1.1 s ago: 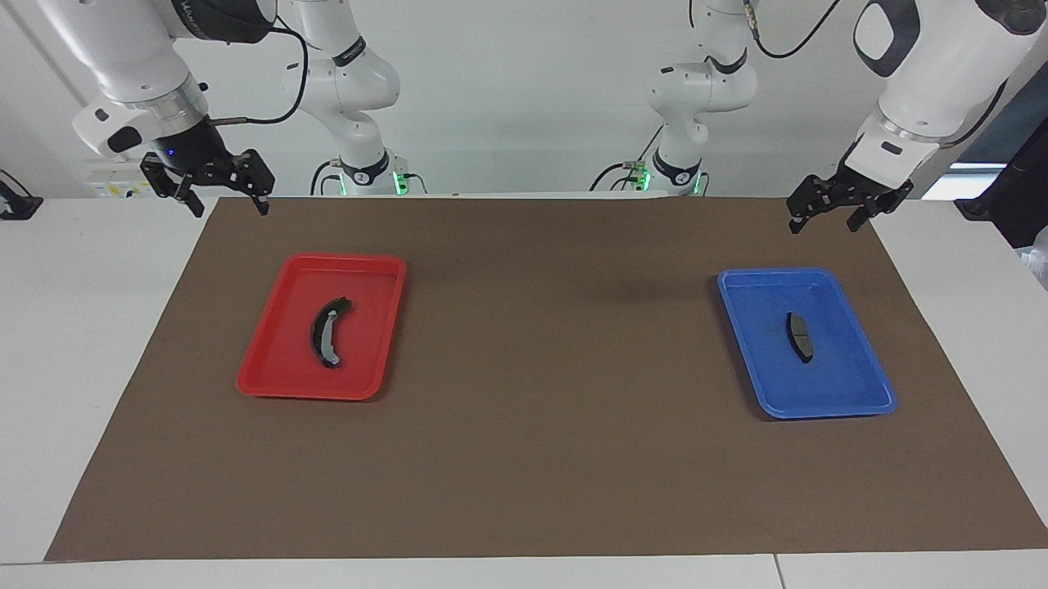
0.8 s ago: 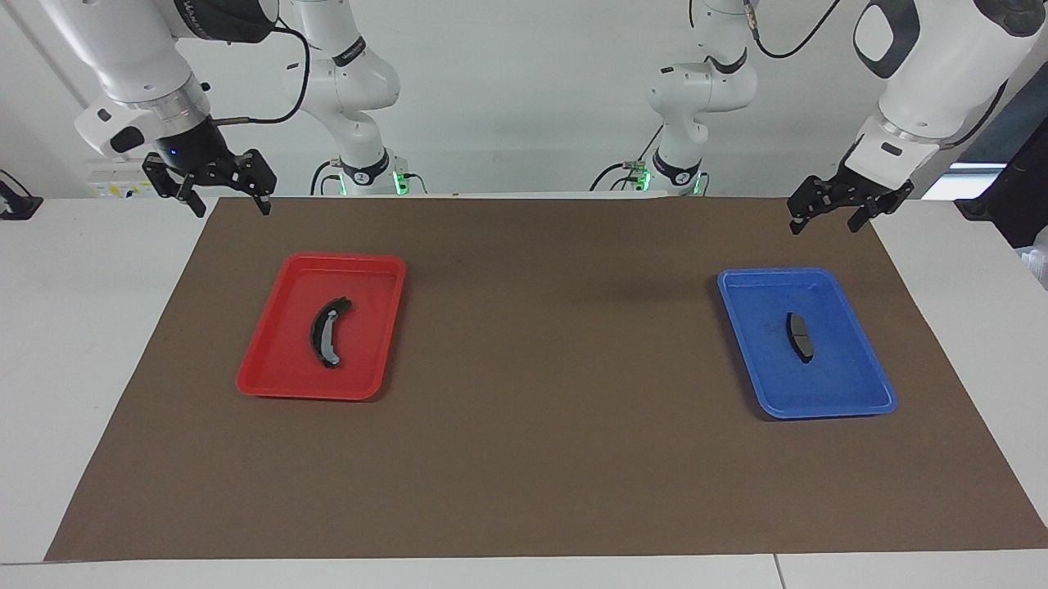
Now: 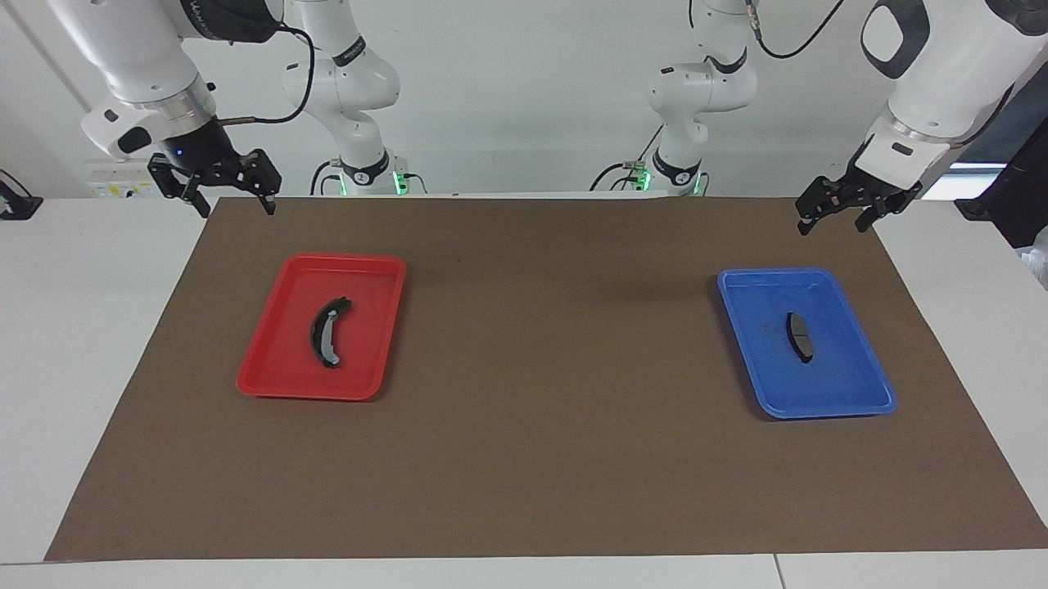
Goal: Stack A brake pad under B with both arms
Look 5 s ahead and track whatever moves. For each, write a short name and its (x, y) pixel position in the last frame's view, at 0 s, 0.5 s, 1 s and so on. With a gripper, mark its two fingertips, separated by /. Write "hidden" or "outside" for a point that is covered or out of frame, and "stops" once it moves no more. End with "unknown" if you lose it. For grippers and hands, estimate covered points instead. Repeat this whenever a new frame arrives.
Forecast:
curved grey-black brake shoe: (329, 332) (329, 332) (329, 332) (329, 332) (329, 332) (329, 332) (329, 332) (323, 328) (308, 319) (305, 313) (348, 310)
small dark brake pad: (799, 337) (799, 337) (799, 337) (799, 337) (799, 337) (804, 336) (758, 340) (652, 344) (585, 344) (573, 345) (573, 347)
robot's left gripper: (811, 229)/(864, 226) (819, 261)/(869, 257) (815, 305)/(859, 301) (787, 337)/(827, 333) (784, 337)/(810, 334) (791, 334)/(808, 333) (748, 332)/(766, 331) (619, 339)/(637, 338) (566, 338)/(584, 338) (561, 339)/(584, 339) (590, 347)/(634, 342)
robot's right gripper: (207, 213)/(268, 211) (212, 227)/(272, 224) (259, 280)/(312, 276) (291, 327)/(339, 325) (302, 337)/(346, 336) (307, 339)/(344, 339) (310, 339)/(340, 339) (314, 337)/(335, 337) (292, 318)/(315, 318) (294, 310)/(318, 308) (320, 311)/(345, 308)

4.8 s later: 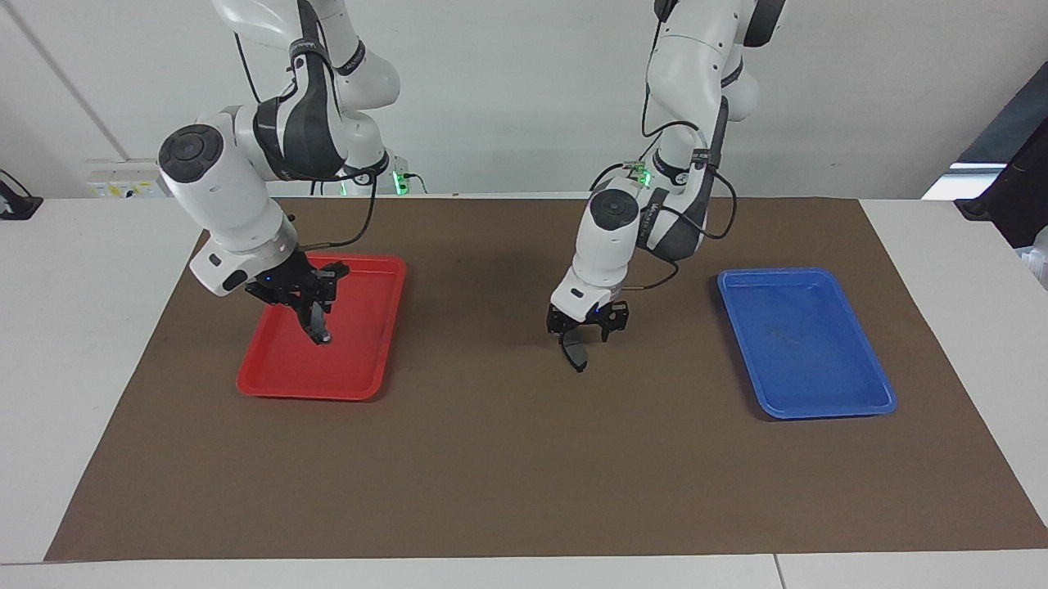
curved grey-black brake shoe: (314, 313) (393, 308) (495, 310) (543, 325) (575, 336) stops
robot's left gripper: (563, 342)/(602, 340) (648, 344)/(692, 337) (746, 309)/(793, 303) (822, 252)/(873, 247) (837, 240)/(889, 234) (817, 244)/(867, 239) (802, 248)/(853, 243) stops
robot's right gripper: (302, 311)/(326, 310) (373, 307)/(398, 303) (487, 315)/(509, 310) (552, 346)/(572, 339) (555, 351)/(574, 343) (554, 355)/(573, 348) (551, 354)/(585, 341) (499, 335)/(547, 324) (308, 262)/(367, 261) (201, 207)/(260, 208) (194, 206)/(252, 206)

